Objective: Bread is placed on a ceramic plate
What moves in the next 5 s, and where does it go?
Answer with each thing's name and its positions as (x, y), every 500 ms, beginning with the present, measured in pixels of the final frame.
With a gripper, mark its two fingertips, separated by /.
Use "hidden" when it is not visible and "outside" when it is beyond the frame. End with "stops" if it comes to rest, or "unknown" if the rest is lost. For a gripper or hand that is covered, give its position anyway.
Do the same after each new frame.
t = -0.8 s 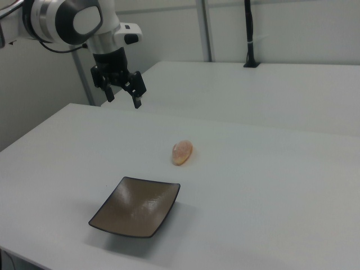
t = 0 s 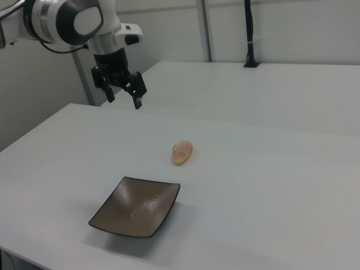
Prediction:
gripper: (138, 107)/(114, 102) (138, 113)/(114, 107) (145, 113)/(120, 108) (157, 100)/(133, 96) (175, 83)/(151, 80) (189, 93)/(167, 90) (188, 112)/(167, 109) (190, 126)/(169, 123) (193, 140)/(173, 139) (191, 148)/(171, 146) (188, 151)/(176, 150)

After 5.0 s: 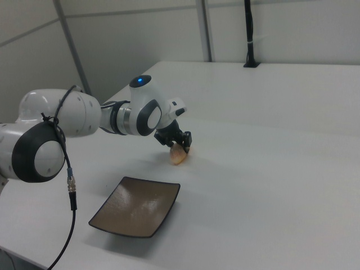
oval bread roll: (179, 152) (167, 136) (154, 119) (141, 104) (127, 130) (114, 156) (118, 177) (127, 198) (130, 205) (132, 207) (133, 209)
gripper: (188, 151)/(176, 151) (186, 140)/(178, 139) (171, 113)/(163, 112) (148, 105)/(140, 104) (128, 120)/(119, 119) (119, 159)/(109, 157) (128, 186)/(118, 184) (136, 201)/(127, 199) (142, 207)/(128, 203) (148, 202)/(124, 196) (139, 155)/(113, 149)

